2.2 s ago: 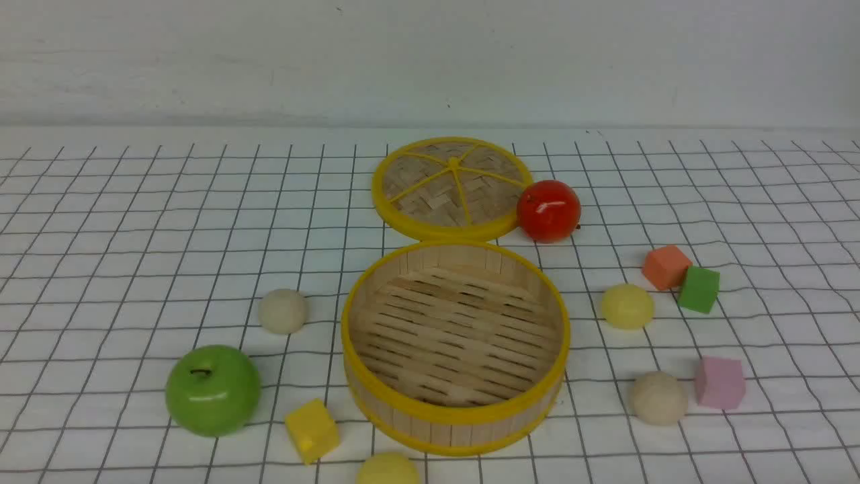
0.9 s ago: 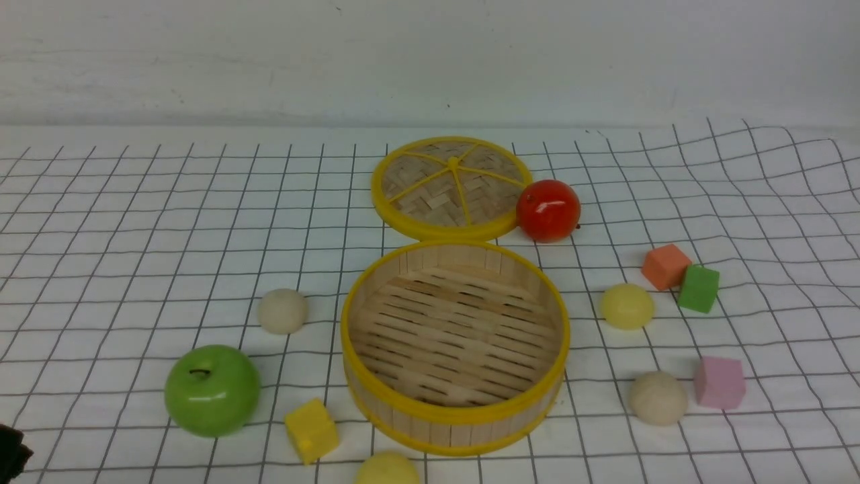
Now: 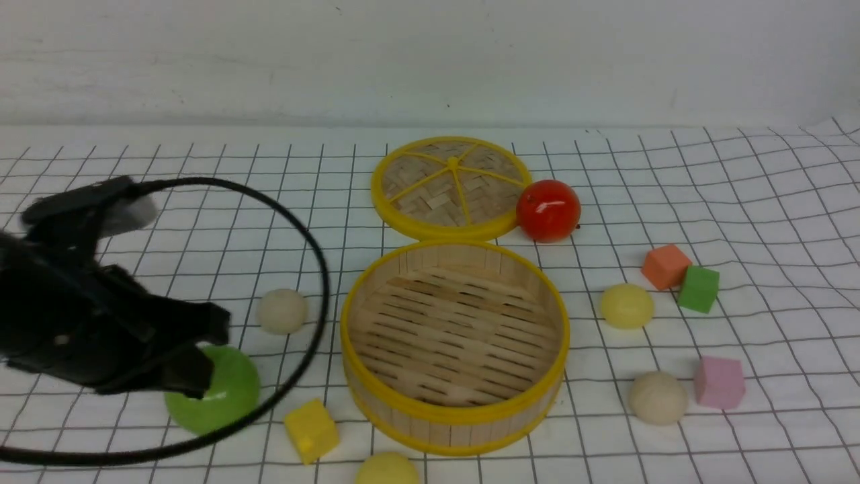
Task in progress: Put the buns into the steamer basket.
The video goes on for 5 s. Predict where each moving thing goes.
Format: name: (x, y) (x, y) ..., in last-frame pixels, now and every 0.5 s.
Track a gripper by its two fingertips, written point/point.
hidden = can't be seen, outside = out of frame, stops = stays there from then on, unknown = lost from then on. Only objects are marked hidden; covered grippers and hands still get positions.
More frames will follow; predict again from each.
white bun: (284, 311) (284, 311) (284, 311) (292, 311) (334, 313) (376, 315) (402, 319) stops
robot's left gripper: (206, 356)/(206, 356) (292, 282)/(292, 282) (285, 281)/(313, 280) (286, 294)/(311, 294) (296, 289)/(296, 289) (399, 249)/(399, 249) (416, 304)/(427, 307) (358, 251)/(422, 258) (372, 454)/(382, 455) (385, 453)/(414, 457) (392, 452)/(414, 455)

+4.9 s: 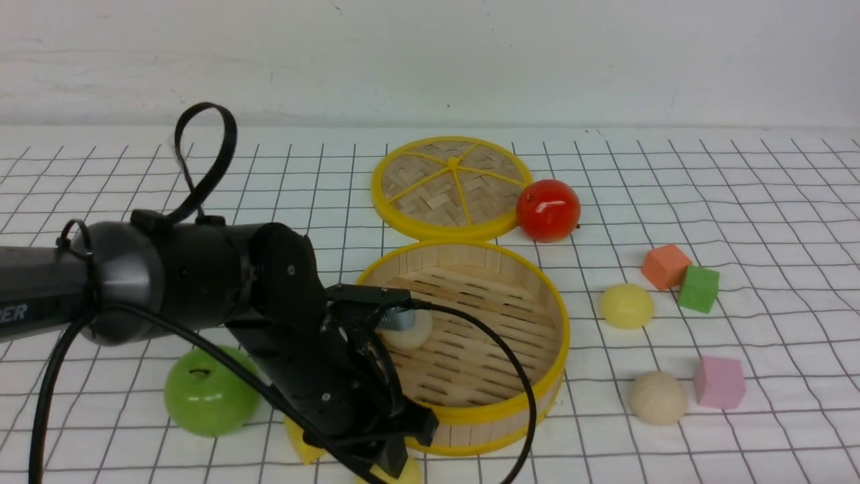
yellow bun: (387, 477) (386, 460) (435, 351) (467, 367) stops
white bun: (658, 398) (658, 398) (658, 398) (658, 398) (658, 398) (658, 398) (658, 398) (658, 398) (658, 398) (660, 399) (608, 366)
robot's left gripper: (390, 447)/(417, 451) (394, 474)/(394, 474) (446, 320)/(446, 320) (471, 348)/(485, 352) (470, 265)/(495, 268) (326, 322)/(326, 322) (129, 456)/(129, 456) outside outside stops
robot's right gripper: outside outside outside outside outside outside outside (781, 403)/(786, 403) (648, 365)/(676, 363) (642, 380)/(668, 378) (635, 332)/(638, 331)

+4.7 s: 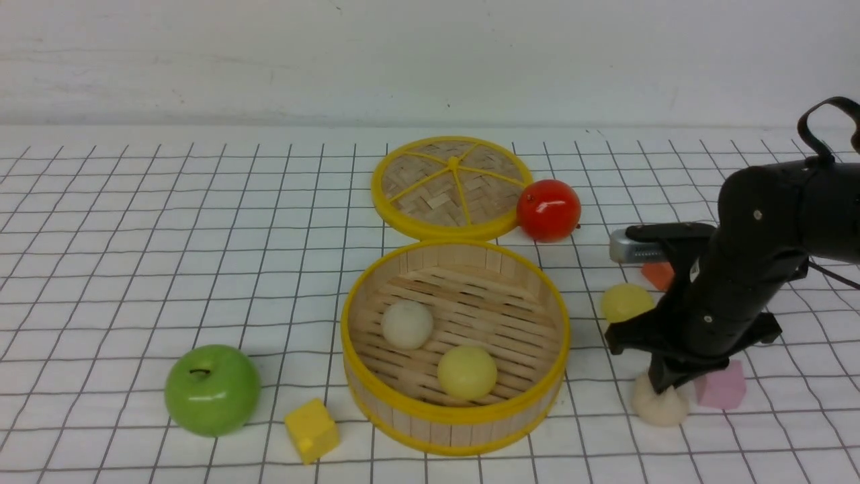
white bun: (661, 399) (572, 344) (533, 324) (528, 327) (524, 331) stops
yellow bun: (626, 307) (626, 307) (626, 307) (626, 307) (626, 307) (579, 303) (521, 300) (462, 296) stops
robot's right gripper: (653, 381)/(660, 381) (562, 276)/(565, 275) (510, 316)/(535, 310) (614, 257)/(660, 247) (609, 288)/(644, 285) (618, 296)/(630, 295) (627, 251)/(629, 251) (460, 280)/(465, 278) (455, 246)/(499, 231) (717, 265)/(719, 265) (811, 265)/(811, 265)

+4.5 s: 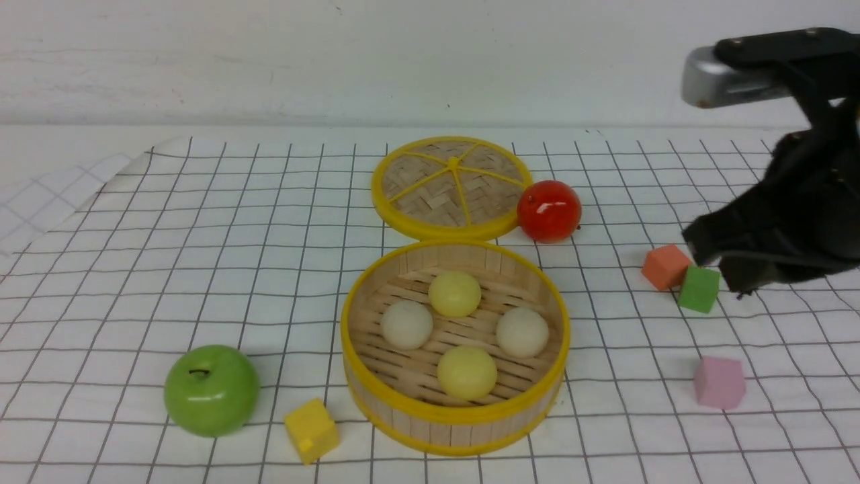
robot's left gripper: outside outside outside outside outside (46, 445)/(46, 445) outside outside stops
robot's right gripper: (717, 265)/(719, 265) (811, 265)/(811, 265) outside outside outside outside outside stops

